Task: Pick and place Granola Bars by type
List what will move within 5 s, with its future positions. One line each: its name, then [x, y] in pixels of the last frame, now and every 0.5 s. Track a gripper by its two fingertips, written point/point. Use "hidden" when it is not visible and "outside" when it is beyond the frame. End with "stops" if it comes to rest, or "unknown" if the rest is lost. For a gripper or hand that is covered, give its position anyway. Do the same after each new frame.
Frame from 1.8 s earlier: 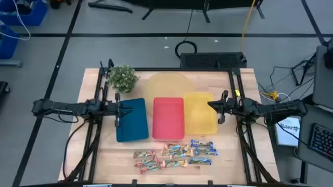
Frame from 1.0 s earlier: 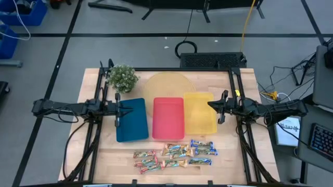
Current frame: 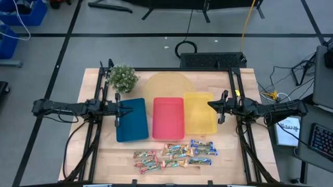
robot's left gripper: [134, 108]/[134, 110] [134, 108]/[134, 110] [134, 108]/[134, 110] [134, 108]/[134, 110] [134, 108]/[134, 110] [134, 108]/[134, 110] [134, 108]/[134, 110] [134, 106]/[134, 108] [134, 108]/[134, 110] [138, 112]/[138, 114] [146, 137]/[145, 146]

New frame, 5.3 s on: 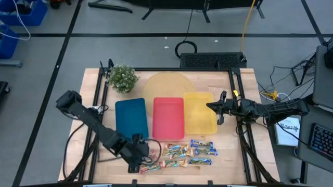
robot's left gripper: [147, 150]/[146, 160] [148, 148]/[147, 156] [145, 149]/[144, 157] [145, 151]/[143, 159] [148, 148]/[147, 156] [148, 151]/[148, 156] [147, 156]/[147, 158] [136, 135]/[136, 137] [135, 125]/[135, 126] stops

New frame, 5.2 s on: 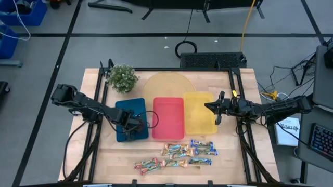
robot's left gripper: [133, 124]/[134, 130] [137, 117]/[138, 126] [147, 137]/[147, 143] [148, 152]/[148, 154] [150, 155]/[150, 166] [148, 155]/[147, 166] [147, 156]/[146, 166] [146, 159]/[145, 162] [142, 161]/[142, 164] [128, 128]/[128, 130] [134, 109]/[134, 110]

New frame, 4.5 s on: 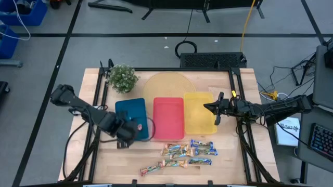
robot's left gripper: [128, 128]/[128, 130] [134, 109]/[134, 110] [129, 116]/[128, 117] [129, 117]/[128, 120] [128, 110]/[128, 120] [137, 118]/[138, 127] [143, 142]/[143, 143] [142, 153]/[142, 154] [137, 154]/[137, 155] [139, 153]/[139, 154] [143, 151]/[142, 152]
robot's right gripper: [204, 106]/[204, 106] [204, 106]/[204, 106] [204, 106]/[204, 106] [204, 106]/[204, 106] [204, 105]/[204, 105] [204, 105]/[204, 105] [204, 106]/[204, 106] [204, 106]/[204, 106] [203, 106]/[203, 106] [182, 128]/[182, 128] [157, 162]/[156, 160]

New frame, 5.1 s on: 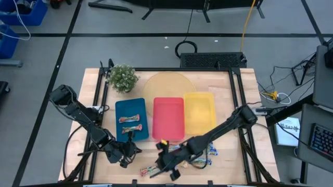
pink granola bar: [152, 169] [152, 169] [152, 169] [152, 169] [149, 163] [143, 148] [137, 133] [134, 123] [134, 123] [135, 124] [141, 128]
robot's left gripper: [142, 151]/[142, 152] [142, 151]/[141, 153] [142, 151]/[142, 152] [142, 151]/[142, 152] [142, 152]/[142, 153] [132, 169]/[131, 170] [126, 172]/[126, 173] [128, 169]/[128, 170] stops
robot's right gripper: [157, 167]/[155, 163] [155, 175]/[150, 165] [153, 174]/[150, 165] [155, 170]/[153, 162] [153, 168]/[152, 166] [149, 157]/[148, 155] [142, 127]/[141, 125] [136, 123]/[136, 121] [137, 124]/[137, 122] stops

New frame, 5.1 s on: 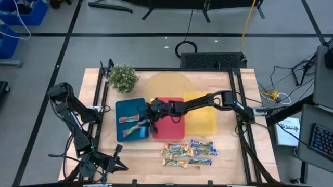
robot's left gripper: [129, 169]/[128, 170] [129, 169]/[128, 170] [135, 162]/[134, 163] [141, 154]/[141, 155] [144, 151]/[144, 152] [152, 148]/[152, 149] [169, 158]/[169, 160] [169, 161]/[168, 170] [171, 156]/[170, 165] [166, 158]/[163, 166] [165, 162]/[164, 166]
robot's right gripper: [139, 124]/[138, 120] [159, 124]/[159, 123] [190, 119]/[190, 119] [201, 109]/[201, 109] [202, 110]/[202, 110] [207, 106]/[207, 106] [205, 102]/[205, 102] stops

